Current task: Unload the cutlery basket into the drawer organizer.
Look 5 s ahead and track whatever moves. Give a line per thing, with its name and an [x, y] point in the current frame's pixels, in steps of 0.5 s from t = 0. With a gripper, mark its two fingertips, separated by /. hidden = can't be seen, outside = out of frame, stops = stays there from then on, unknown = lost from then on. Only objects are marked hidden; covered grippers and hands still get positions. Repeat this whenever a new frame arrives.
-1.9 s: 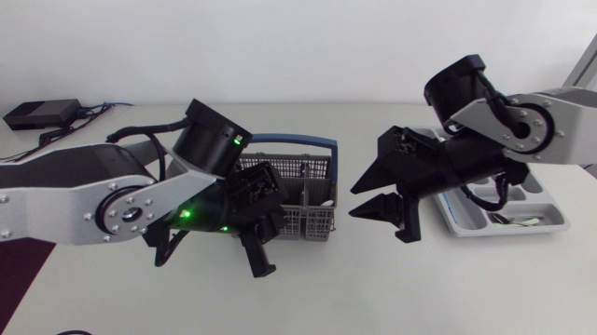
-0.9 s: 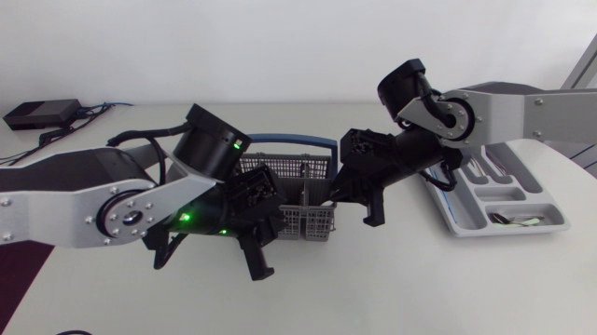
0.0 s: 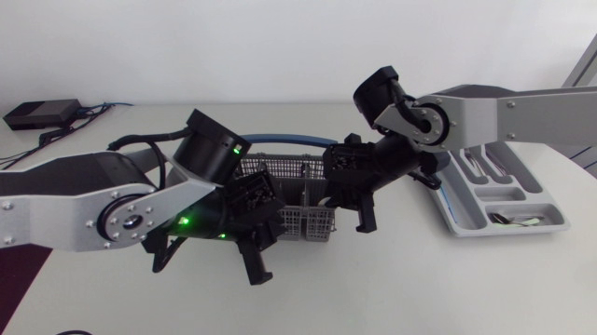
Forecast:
small white utensil: [318, 208] [320, 209] [320, 210] [319, 213] [318, 207] [321, 201] [326, 202] [357, 199] [418, 189] [477, 194] [510, 208]
robot's right gripper: [328, 209]/[327, 199] [332, 210]/[330, 203] [331, 209]/[331, 209] [332, 211]/[332, 211] [331, 202]/[331, 202] [332, 196]/[332, 196] [340, 209]/[340, 209] [362, 200]/[362, 200] [429, 187]/[429, 187] [482, 186]/[482, 186] [513, 206]/[513, 206]

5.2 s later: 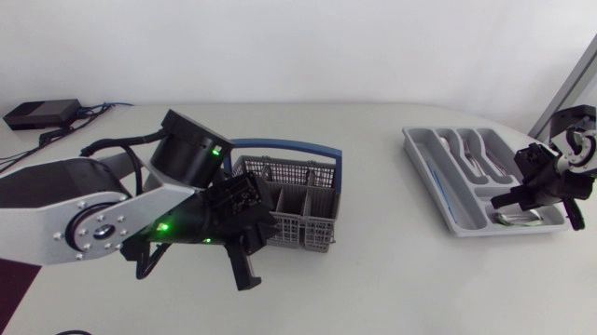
robot's left gripper: [276, 224]/[279, 234] [273, 221]/[277, 230] [227, 187]/[232, 195] [195, 181]/[200, 186] [211, 196]/[216, 201] [217, 200]/[221, 205] [225, 204]/[229, 209] [223, 203]/[228, 209] [186, 174]/[192, 179] [118, 141]/[153, 160] [85, 139]/[134, 154]
robot's right gripper: [521, 207]/[521, 207] [507, 214]/[523, 210] [487, 176]/[524, 163] [401, 183]/[408, 177] [353, 218]/[353, 218] [335, 212]/[335, 212] [340, 202]/[340, 202] [343, 203]/[343, 203] [373, 194]/[379, 188] [410, 182]/[448, 159] [456, 180]/[508, 160]

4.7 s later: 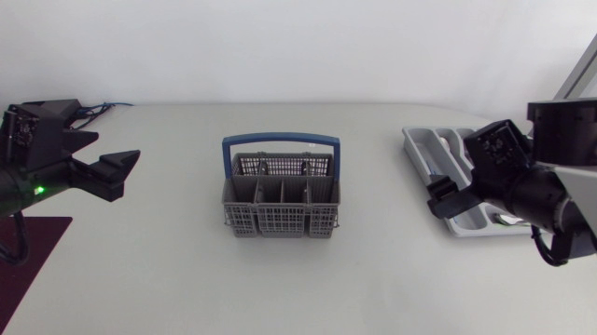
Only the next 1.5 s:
robot's left gripper: [97, 134]/[142, 154] [76, 140]/[127, 154] [64, 156]/[118, 168] [68, 187]/[122, 194]
robot's right gripper: [428, 180]/[474, 157] [468, 182]/[525, 163] [478, 195]/[538, 179] [474, 203]/[533, 196]

